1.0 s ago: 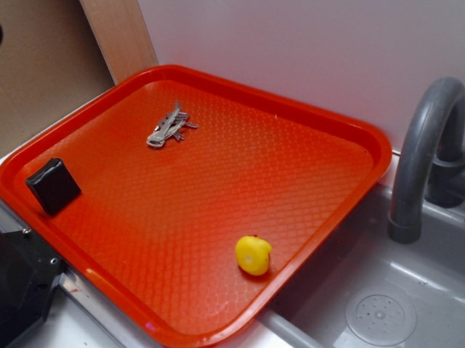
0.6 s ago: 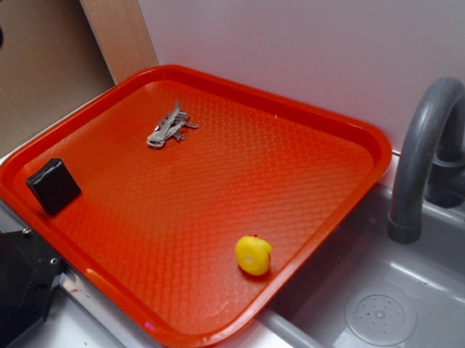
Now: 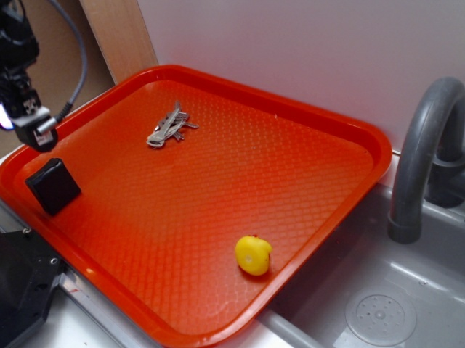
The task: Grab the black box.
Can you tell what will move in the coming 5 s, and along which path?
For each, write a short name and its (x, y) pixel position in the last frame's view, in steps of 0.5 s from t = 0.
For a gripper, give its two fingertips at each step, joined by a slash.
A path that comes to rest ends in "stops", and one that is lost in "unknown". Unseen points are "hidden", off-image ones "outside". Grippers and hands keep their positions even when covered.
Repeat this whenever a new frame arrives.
black box: (53, 186) (53, 186) (61, 184) (80, 168) (84, 165) (84, 165) (84, 165) (84, 165) (84, 165) (86, 164) (82, 147)
robot's right gripper: (10, 122)/(41, 138) (23, 161)/(52, 180) (48, 177)/(76, 196) (68, 136)/(93, 148) (23, 60)/(40, 67) (32, 80)/(53, 99) (76, 82)/(72, 121) (109, 132)/(78, 167) (96, 134)/(64, 167) (103, 151)/(71, 183) (100, 157)/(75, 187)

